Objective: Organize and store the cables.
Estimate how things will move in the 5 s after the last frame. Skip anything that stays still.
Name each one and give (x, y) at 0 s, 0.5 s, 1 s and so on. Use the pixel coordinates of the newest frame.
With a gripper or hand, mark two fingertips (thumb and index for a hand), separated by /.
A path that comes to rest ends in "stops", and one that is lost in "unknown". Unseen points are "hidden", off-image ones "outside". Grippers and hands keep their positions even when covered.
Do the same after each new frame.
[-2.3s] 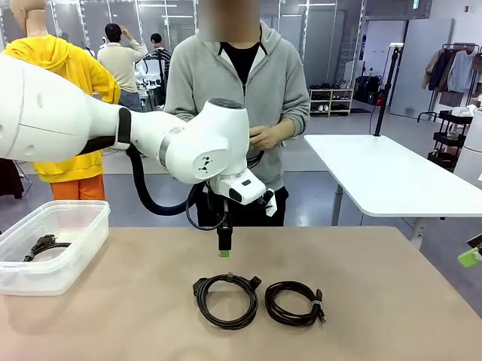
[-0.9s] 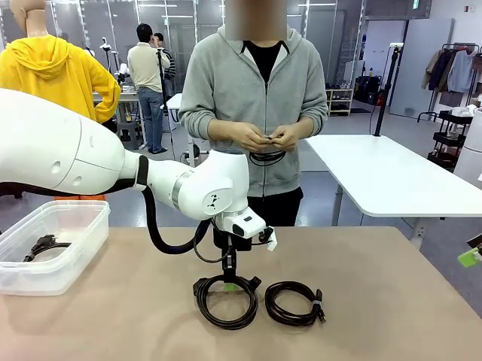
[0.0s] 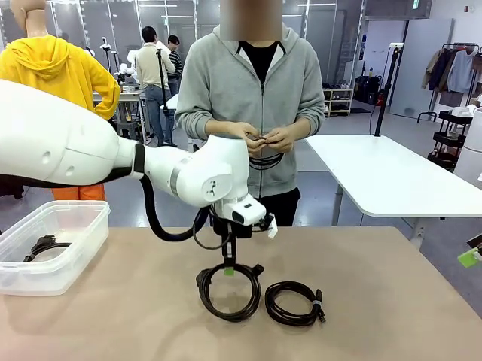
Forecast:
coiled black power cable: (229, 292) (226, 277) (212, 265) (144, 239) (65, 221) (39, 228) (47, 240) (51, 246) stops
coiled black cable with grey tie: (264, 154) (264, 154) (268, 151) (269, 150) (268, 152) (268, 150) (268, 148) (274, 147) (282, 150) (300, 168) (309, 184)
hand on the left: (260, 135)/(264, 141) (263, 141)/(267, 146) (264, 142)/(269, 147) (265, 139)/(269, 145) (265, 139)/(268, 144) (265, 136)/(269, 141) (266, 130)/(270, 136) (274, 130)/(276, 136) (285, 137)/(287, 141) (294, 163)/(292, 170) (297, 182)/(292, 190)
hand on the right: (264, 136)/(266, 141) (267, 140)/(269, 146) (269, 140)/(272, 146) (269, 138)/(273, 144) (269, 139)/(272, 144) (270, 137)/(272, 142) (272, 134)/(273, 139) (279, 133)/(281, 138) (290, 138)/(292, 143) (307, 161)/(311, 167) (316, 181)/(322, 188)
robot's left gripper: (229, 274)/(229, 269) (225, 246)/(225, 242) (223, 250)/(224, 246) (141, 213)/(142, 209) (63, 204)/(63, 200) (27, 214)/(26, 210) (42, 225)/(40, 220) (44, 226)/(39, 213) stops

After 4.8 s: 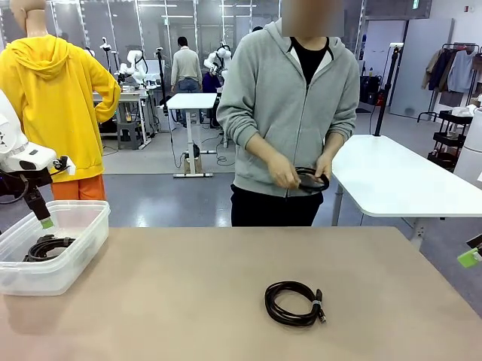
coiled black cable with grey tie: (310, 179) (307, 192) (329, 223) (359, 260) (364, 267) stops
hand on the left: (299, 178)/(295, 187) (294, 186)/(287, 196) (254, 202)/(247, 210) (206, 218)/(200, 226) (209, 223)/(204, 232) (217, 225)/(212, 234) (218, 216)/(213, 225) (218, 208)/(215, 217) (230, 214)/(227, 223) (192, 216)/(188, 225) (168, 220)/(164, 229)
hand on the right: (317, 174)/(323, 182) (314, 191)/(321, 197) (337, 221)/(349, 224) (368, 253)/(385, 255) (359, 235)/(371, 244) (317, 217)/(320, 225) (309, 216)/(311, 223) (309, 219)/(310, 226) (303, 218)/(304, 226) (278, 218)/(279, 225) (247, 221)/(250, 229)
robot's left gripper: (47, 226)/(40, 210) (47, 226)/(40, 210) (38, 213)/(24, 200) (15, 257)/(1, 238) (18, 252)/(13, 226) stops
robot's right gripper: (470, 248)/(462, 262) (470, 248)/(462, 262) (470, 248)/(462, 262) (470, 248)/(462, 262) (470, 248)/(462, 262) (470, 248)/(462, 262) (411, 253)/(389, 263) (361, 281)/(328, 287) (345, 300)/(310, 304) (340, 302)/(304, 305) (332, 306)/(301, 307)

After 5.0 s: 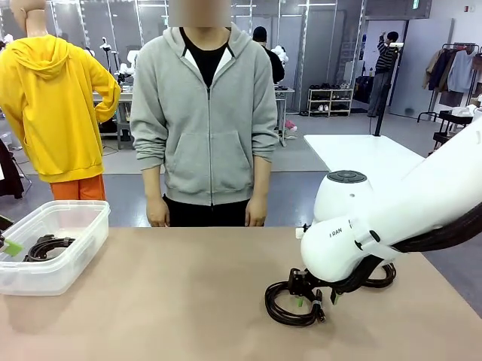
coiled black cable with grey tie: (294, 303) (294, 304) (293, 305) (293, 302) (293, 289) (276, 275) (225, 285) (174, 296) (178, 300) stops
hand on the left: (168, 220)/(164, 229) (177, 220)/(174, 229) (186, 220)/(183, 229) (194, 220)/(191, 229) stops
hand on the right: (247, 221)/(250, 229) (255, 220)/(258, 228) (264, 220)/(267, 228) (272, 220)/(275, 228) (271, 220)/(274, 228) (271, 220)/(274, 228) outside outside outside outside (270, 220)/(273, 228)
robot's left gripper: (17, 251)/(10, 227) (17, 251)/(10, 227) (17, 251)/(10, 227) (17, 251)/(10, 227) (17, 251)/(10, 227) (17, 251)/(10, 227) (17, 251)/(10, 227) (17, 251)/(10, 227) (17, 251)/(10, 227) (17, 252)/(10, 227) (53, 262)/(48, 239)
robot's right gripper: (332, 306)/(301, 307) (322, 310)/(309, 309) (318, 307)/(312, 306) (318, 307)/(312, 307) (323, 290)/(317, 289) (301, 273)/(295, 273) (228, 269)/(222, 269) (200, 290)/(194, 290) (206, 289)/(193, 290) (219, 279)/(190, 280) (271, 239)/(236, 240)

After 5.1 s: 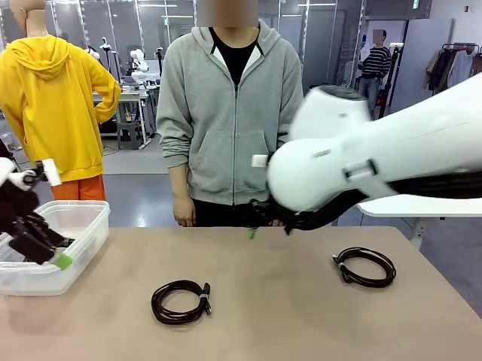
coiled black cable with grey tie: (181, 302) (181, 302) (181, 302) (181, 302) (181, 302) (181, 302) (181, 302) (181, 302) (181, 302) (178, 298) (159, 280)
robot's left gripper: (63, 264)/(58, 241) (142, 252)/(124, 237) (206, 248)/(180, 239) (214, 270)/(182, 264) (214, 265)/(183, 259) (221, 297)/(185, 295) (224, 298)/(188, 298) (222, 295)/(191, 296) (214, 299)/(199, 299) (208, 299)/(201, 299) (196, 277)/(190, 276)
robot's right gripper: (283, 234)/(248, 235) (353, 237)/(323, 240) (409, 231)/(390, 242) (422, 233)/(412, 252) stops

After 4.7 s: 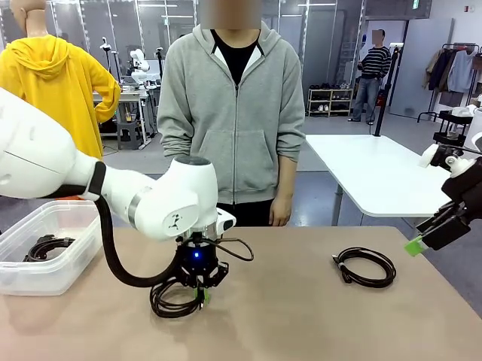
coiled black cable with grey tie: (177, 296) (147, 269) (84, 259) (58, 254) (31, 241) (24, 228) (40, 239) (42, 245) stops
hand on the left: outside outside (194, 218)/(191, 227) (192, 219)/(189, 228) (188, 220)/(185, 229) (182, 221)/(179, 230) (183, 221)/(180, 230) (189, 221)/(186, 230) (194, 220)/(191, 229) stops
hand on the right: (270, 220)/(273, 228) (270, 220)/(273, 228) (270, 220)/(273, 228) (269, 220)/(272, 228) (265, 221)/(268, 228) (260, 221)/(263, 229) (260, 221)/(263, 229) (266, 221)/(270, 228) (271, 221)/(274, 228) stops
robot's left gripper: (206, 295)/(199, 295) (185, 267)/(178, 266) (116, 260)/(109, 258) (73, 252)/(66, 250) (72, 249)/(65, 247) (55, 229)/(49, 227) (67, 239)/(61, 237) (73, 237)/(53, 232) (74, 236)/(43, 229) stops

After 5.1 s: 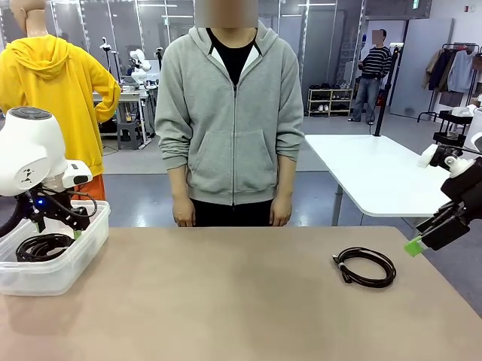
robot's left gripper: (75, 237)/(43, 229) (76, 218)/(47, 207) (57, 230)/(39, 217) (42, 238)/(24, 226) stops
robot's right gripper: (421, 233)/(409, 250) (421, 233)/(409, 250) (421, 233)/(409, 250) (421, 233)/(409, 250) (397, 234)/(379, 249) (372, 237)/(347, 245) (363, 254)/(336, 259) (361, 260)/(334, 265) (351, 265)/(335, 268) (344, 264)/(341, 265) (345, 265)/(342, 265)

